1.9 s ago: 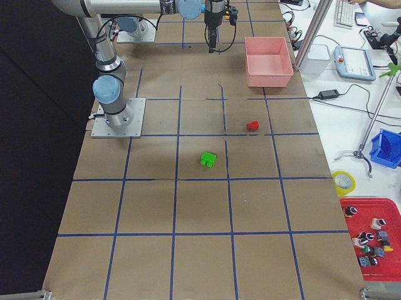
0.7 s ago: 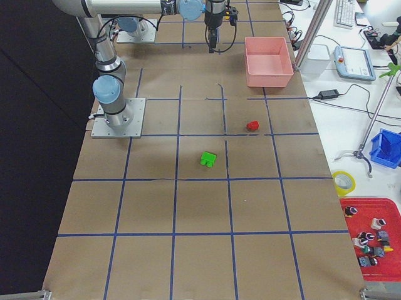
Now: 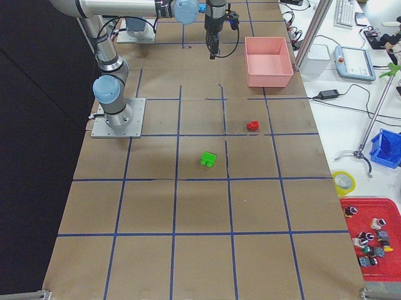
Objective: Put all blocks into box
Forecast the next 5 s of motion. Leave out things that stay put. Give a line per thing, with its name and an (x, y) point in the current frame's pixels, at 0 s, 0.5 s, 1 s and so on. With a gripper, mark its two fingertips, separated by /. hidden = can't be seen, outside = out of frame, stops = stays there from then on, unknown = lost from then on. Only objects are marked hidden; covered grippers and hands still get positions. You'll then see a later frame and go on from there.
robot's left gripper: outside outside outside outside outside/(203, 1) (207, 4)/(202, 9) (205, 7)/(201, 12) (205, 8)/(200, 13) stops
robot's right gripper: (210, 46)/(212, 58) (212, 75)/(216, 90) (218, 111)/(221, 128) (217, 130)/(219, 147) (213, 141)/(213, 157) (209, 148)/(208, 165) (207, 153)/(206, 169) (206, 156)/(204, 172) (207, 156)/(205, 172) stops

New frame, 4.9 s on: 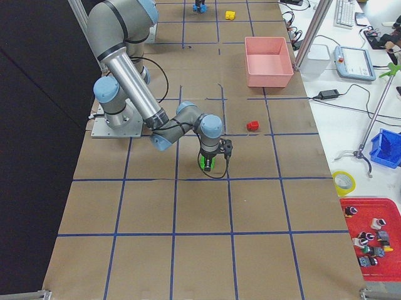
green block: (207, 163) (212, 159) (231, 123) (251, 86) (264, 52) (265, 54) (264, 62) stops
blue block: (200, 8) (200, 8) (200, 5) (200, 2) hidden hidden hidden hidden (255, 11) (257, 31) (258, 46)
robot's left gripper: (203, 10)/(199, 14) (202, 11)/(199, 15) (202, 10)/(199, 13) (202, 6)/(199, 10) outside outside outside outside (258, 21)/(261, 26) (259, 45)/(263, 50) (260, 45)/(266, 52)
robot's right gripper: (208, 159)/(207, 170) (211, 157)/(211, 167) (228, 136)/(231, 147) (251, 87)/(258, 95) (264, 47)/(272, 53) (267, 39)/(276, 45) (268, 40)/(280, 49) (265, 64)/(275, 76) (262, 101)/(268, 115) (255, 118)/(259, 131) (249, 122)/(253, 133)

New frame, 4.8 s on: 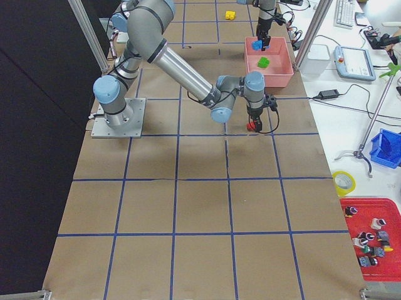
red block: (253, 126) (253, 125) (253, 121) (254, 105) (255, 89) (256, 75) (257, 68) (259, 62) (259, 58) (257, 58) (256, 58)
blue block: (259, 45) (255, 49) (252, 52) hidden hidden hidden hidden hidden (252, 52) stops
robot's left gripper: (260, 47)/(264, 53) (263, 33)/(269, 40) outside/(259, 5) outside outside outside/(226, 5) (231, 7)/(227, 13) (232, 14)/(228, 19) (231, 17)/(228, 21) (232, 17)/(230, 21) (236, 3)/(234, 7)
robot's right gripper: (250, 121)/(254, 133) (251, 125)/(252, 131) (251, 125)/(253, 130) (255, 119)/(256, 124) (256, 101)/(258, 106) (253, 67)/(253, 72) (258, 45)/(259, 50) (265, 40)/(267, 46) (261, 40)/(266, 53) (242, 43)/(245, 56) (221, 36)/(225, 47)

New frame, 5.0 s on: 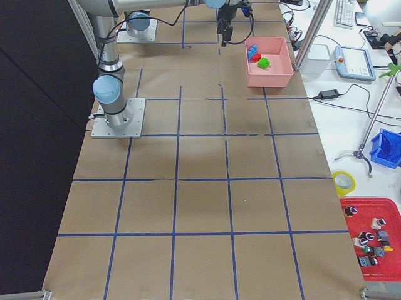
yellow block: hidden hidden (252, 7) (260, 32) (266, 45) (269, 49) (273, 53) stops
robot's left gripper: (236, 2)/(234, 6) outside (251, 5)/(254, 9) (263, 36)/(266, 40) (264, 47)/(268, 52) (263, 31)/(268, 39) outside/(247, 6) outside outside stops
robot's right gripper: (220, 35)/(224, 47) (208, 36)/(212, 48) (201, 37)/(204, 49) (199, 38)/(202, 50) stops

